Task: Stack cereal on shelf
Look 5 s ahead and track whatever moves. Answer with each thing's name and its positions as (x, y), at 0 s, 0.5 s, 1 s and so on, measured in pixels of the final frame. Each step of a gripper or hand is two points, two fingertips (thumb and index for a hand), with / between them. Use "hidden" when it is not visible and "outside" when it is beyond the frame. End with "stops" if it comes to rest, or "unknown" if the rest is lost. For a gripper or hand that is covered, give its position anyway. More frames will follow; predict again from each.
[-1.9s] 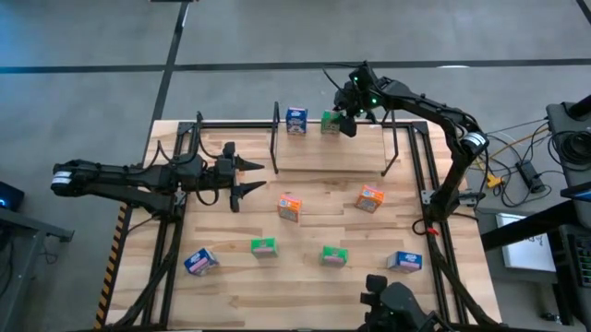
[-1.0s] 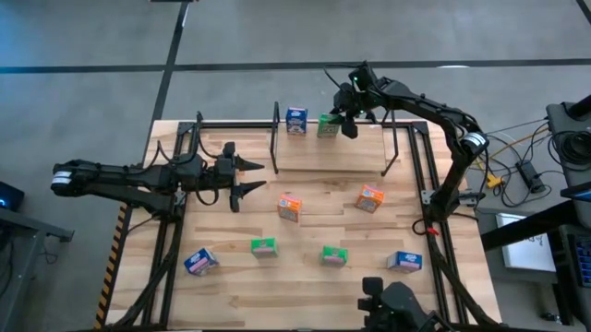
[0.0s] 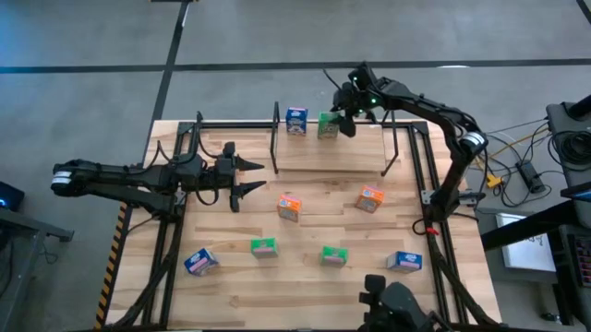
robot's right gripper: (329, 121)/(330, 111) (324, 130)/(325, 124) (325, 134)/(325, 133) (323, 136)/(323, 136) (319, 142)/(319, 142) (318, 136)/(318, 136) (316, 132)/(316, 132) (320, 128)/(320, 128) (326, 129)/(326, 129) (326, 132)/(326, 132) (319, 144)/(319, 143)

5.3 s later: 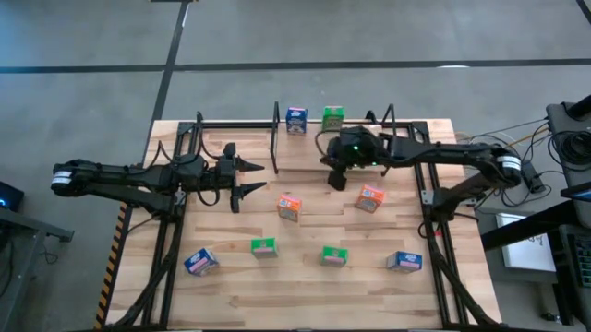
orange cereal box: (369, 199) (369, 199) (369, 199) (369, 199) (369, 199) (367, 198) (358, 170) (358, 140) (363, 129) stops
robot's right gripper: (320, 162)/(320, 161) (332, 190)/(332, 187) (361, 198)/(365, 184) (369, 200)/(374, 186) (367, 202)/(371, 189) (367, 200)/(370, 192) (351, 182)/(353, 173) (359, 140)/(360, 131) (367, 131)/(366, 124) (364, 130)/(364, 123) (361, 132)/(362, 123)

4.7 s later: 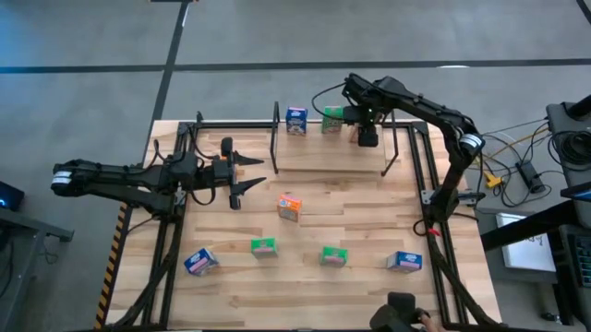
robot's right gripper: (362, 132)/(362, 124) (362, 132)/(362, 123) (362, 133)/(362, 124) (359, 131)/(360, 120) (358, 126)/(360, 114) (351, 137)/(353, 130) (359, 129)/(360, 129) (361, 126)/(361, 126) (355, 140)/(355, 140) (352, 149)/(352, 149) (353, 152)/(353, 152)

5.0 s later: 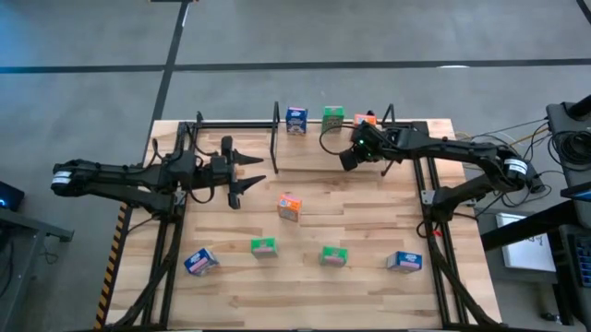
robot's right gripper: (353, 152)/(353, 152) (357, 145)/(357, 145) (355, 141)/(355, 141) (350, 136)/(351, 136) (357, 139)/(357, 139) (357, 133)/(357, 133) (360, 129)/(360, 129) (357, 140)/(357, 140) (363, 122)/(364, 122) (370, 118)/(372, 113) (365, 121)/(367, 110)

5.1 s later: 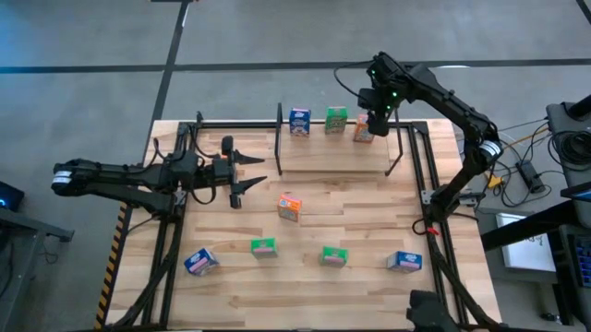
human hand: outside outside (438, 325)/(444, 310) (440, 325)/(448, 309) (440, 321)/(446, 303) (427, 315)/(432, 297) (426, 316)/(432, 302) (426, 316)/(433, 304) stops

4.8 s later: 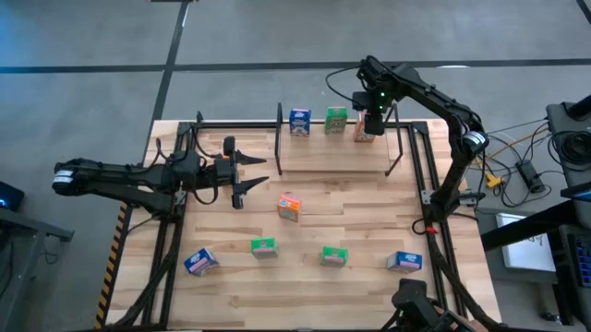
robot's right gripper: (366, 122)/(366, 115) (366, 123)/(366, 115) (365, 121)/(366, 114) (366, 117)/(367, 111) (366, 119)/(367, 110) (366, 119)/(368, 109) (361, 110)/(363, 103) (353, 110)/(353, 110) (357, 115)/(357, 115) (358, 118)/(358, 118) (368, 123)/(369, 123)

